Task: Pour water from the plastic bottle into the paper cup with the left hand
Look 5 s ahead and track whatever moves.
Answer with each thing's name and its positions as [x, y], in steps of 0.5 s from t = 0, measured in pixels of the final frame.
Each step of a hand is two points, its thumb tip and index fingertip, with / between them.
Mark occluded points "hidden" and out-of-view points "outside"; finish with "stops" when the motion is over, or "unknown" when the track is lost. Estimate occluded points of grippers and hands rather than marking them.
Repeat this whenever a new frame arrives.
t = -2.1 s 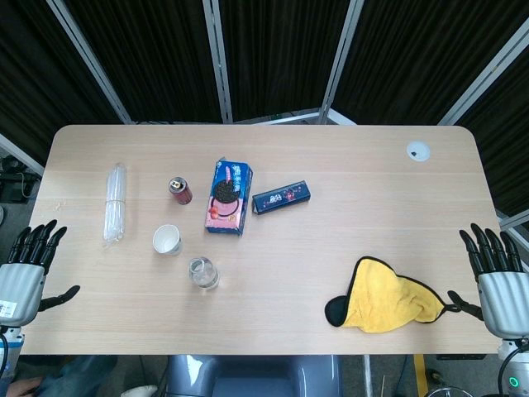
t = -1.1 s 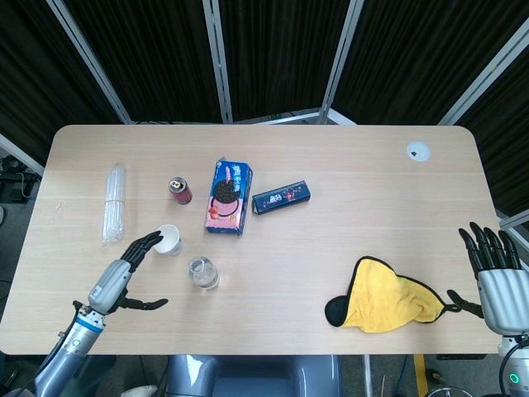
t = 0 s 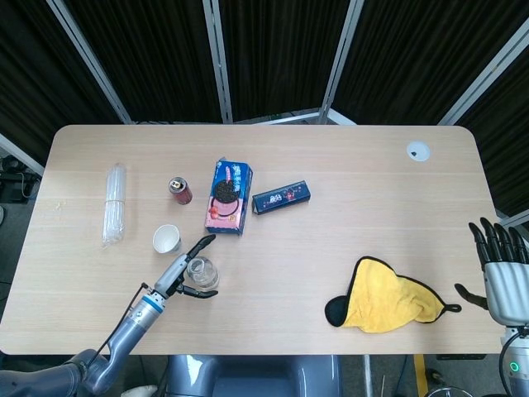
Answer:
clear plastic bottle: [203, 273] [203, 272] [179, 255] [129, 229] [104, 218] [116, 216] [122, 213] [125, 213] [126, 213] [122, 209] [118, 207]
left robot hand: [217, 292]/[215, 237] [219, 280]/[220, 268] [199, 264]/[201, 251] [149, 237]/[150, 223] [119, 228]/[119, 212] [125, 230]/[129, 209] [129, 228]/[137, 205] [131, 228]/[139, 205] [131, 230]/[141, 208] [126, 227]/[138, 202] [123, 226]/[137, 200]

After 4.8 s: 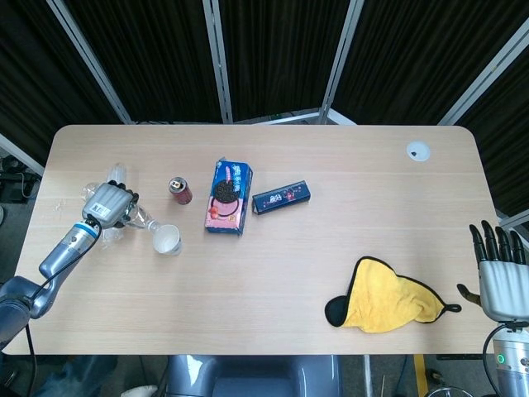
clear plastic bottle: [119, 208] [118, 206] [115, 205] [115, 204] [118, 206] [120, 208] [132, 212] [184, 237] [220, 254] [222, 258] [222, 262]
left robot hand: [123, 226]/[136, 200] [122, 225]/[137, 199] [119, 224]/[136, 197] [119, 223]/[136, 197] [121, 224]/[138, 197] [125, 225]/[137, 198] [149, 223]/[152, 208] [203, 250]/[205, 239] [237, 265]/[239, 254] [239, 271]/[244, 253] [235, 278]/[243, 243]

